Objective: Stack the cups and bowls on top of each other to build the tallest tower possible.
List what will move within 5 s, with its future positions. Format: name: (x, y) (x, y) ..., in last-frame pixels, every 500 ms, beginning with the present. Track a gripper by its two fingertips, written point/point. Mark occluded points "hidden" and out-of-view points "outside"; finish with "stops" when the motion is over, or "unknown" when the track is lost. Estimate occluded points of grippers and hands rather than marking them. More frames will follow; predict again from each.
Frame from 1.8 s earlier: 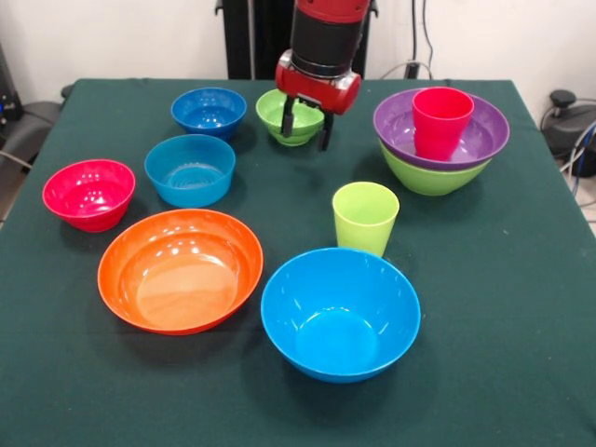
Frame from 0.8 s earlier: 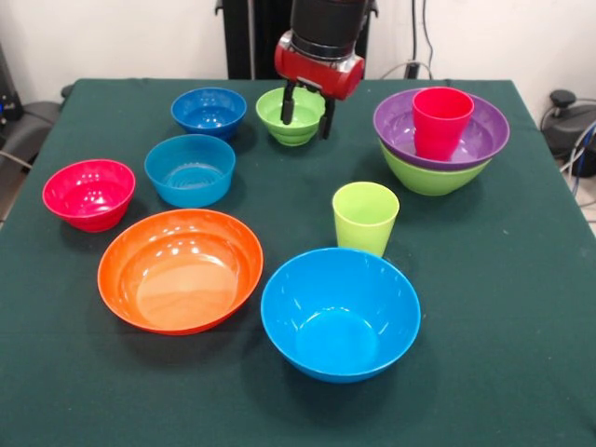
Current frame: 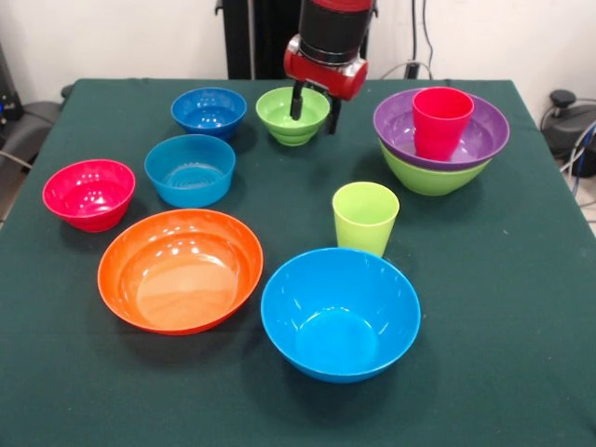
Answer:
small green bowl: (292, 116) (292, 116) (292, 116) (287, 115) (283, 115) (285, 102) (285, 86) (308, 64) (328, 43) (358, 44) (391, 47)
gripper: (325, 132)/(300, 120) (329, 126)/(305, 115) (330, 134)/(306, 124) (320, 131)/(313, 128) (310, 126)/(310, 125) (313, 113)/(313, 113) (315, 96)/(315, 96) (337, 76)/(337, 76) (361, 54)/(361, 54) (392, 51)/(392, 51) (427, 51)/(427, 51)

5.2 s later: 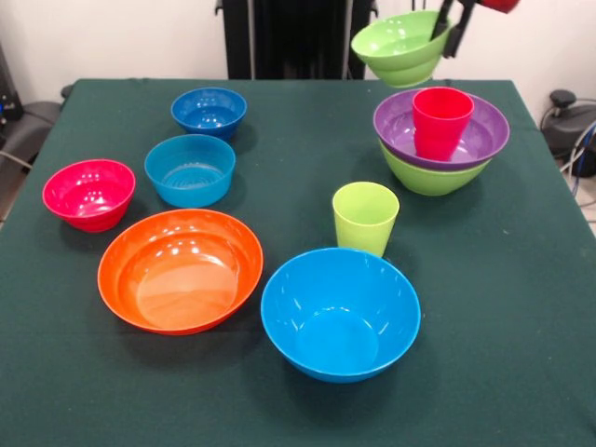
small green bowl: (401, 48) (430, 75) (439, 87) (428, 65) (453, 59) (471, 51) (454, 52) (436, 63) (432, 67) (440, 66) (448, 65)
gripper: (445, 53)/(445, 53) (474, 79)/(474, 79) (481, 95)/(481, 95) (469, 79)/(469, 79) (492, 71)/(492, 71) (512, 63)/(512, 63) (490, 66)/(490, 66) (471, 78)/(471, 78) (466, 81)/(466, 81) (479, 79)/(479, 79) (484, 78)/(484, 78)

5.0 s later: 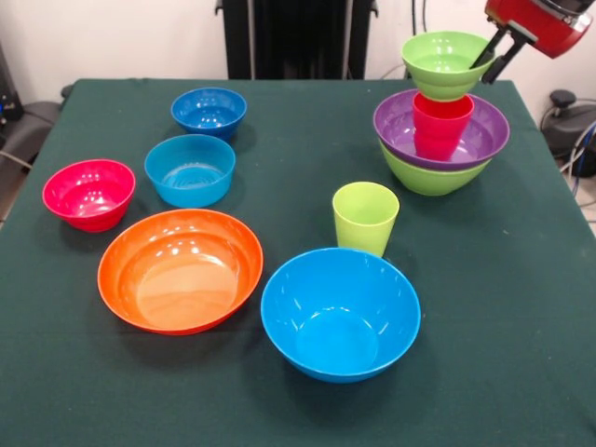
small green bowl: (448, 65) (441, 73) (432, 80) (434, 80) (444, 80) (446, 81) (440, 82) (440, 83) (442, 83) (441, 84) (446, 86)
gripper: (484, 78)/(484, 78) (477, 87)/(477, 87) (466, 94)/(466, 94) (467, 95)/(467, 95) (478, 94)/(478, 94) (480, 94)/(480, 94) (472, 98)/(472, 98) (474, 98)/(474, 98) (478, 99)/(478, 99) (498, 109)/(472, 89) (504, 113)/(477, 93)

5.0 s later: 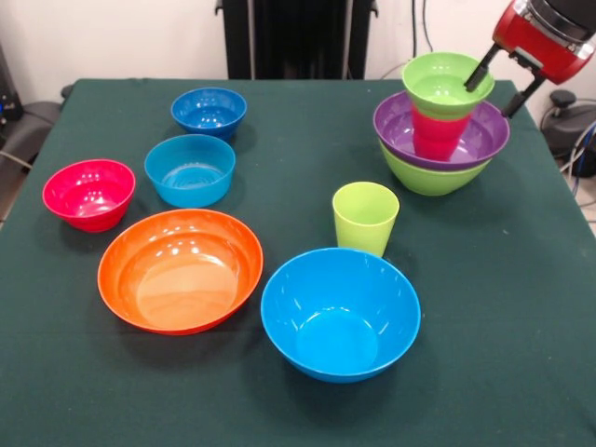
gripper: (504, 113)/(477, 93) (506, 111)/(479, 92) (522, 96)/(491, 76) (521, 90)/(487, 70) (520, 94)/(479, 72) (526, 90)/(479, 67) (510, 134)/(461, 109) (448, 207)/(406, 180) (418, 237)/(380, 210) (436, 261)/(395, 236) (426, 262)/(388, 239)

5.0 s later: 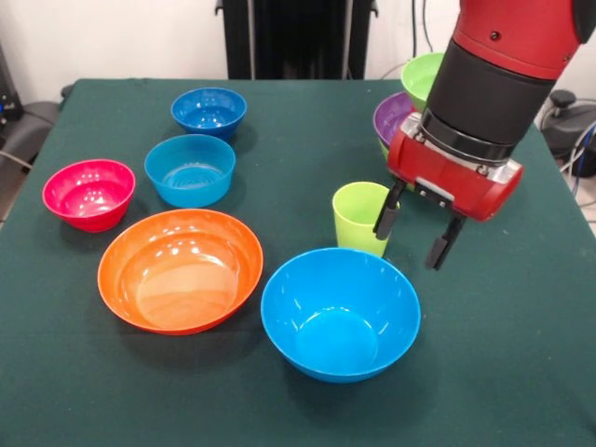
lime green cup: (364, 222) (364, 222) (364, 222) (364, 222) (364, 222) (364, 222) (364, 222) (364, 222) (364, 222) (364, 216) (362, 204)
gripper: (428, 264)/(390, 241) (411, 240)/(376, 217) (403, 226)/(368, 203) (401, 226)/(366, 205) (403, 235)/(367, 215) (397, 232)/(363, 213) (394, 225)/(363, 207) (399, 233)/(368, 216) (396, 242)/(366, 226) (398, 243)/(369, 227) (380, 231)/(380, 231)

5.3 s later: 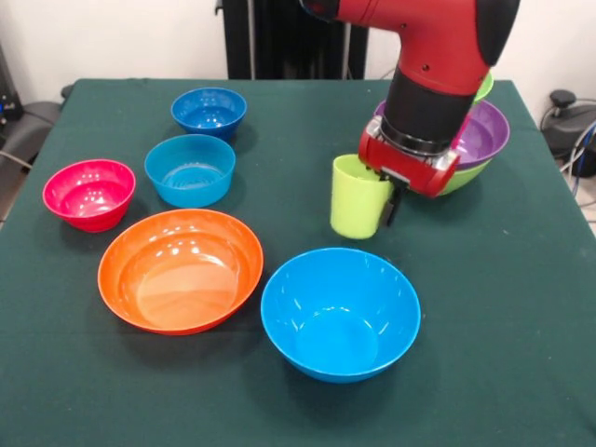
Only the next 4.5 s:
lime green cup: (359, 197) (381, 123) (420, 31) (456, 2) (472, 5) (471, 21) (462, 39) (460, 42) (455, 40) (452, 45)
gripper: (381, 222)/(381, 222) (405, 146)/(405, 146) (441, 54)/(441, 54) (488, 10)/(488, 10) (510, 16)/(510, 16) (496, 47)/(496, 47) (484, 67)/(484, 67) (482, 68)/(482, 68) (478, 65)/(478, 65) (473, 71)/(473, 71)

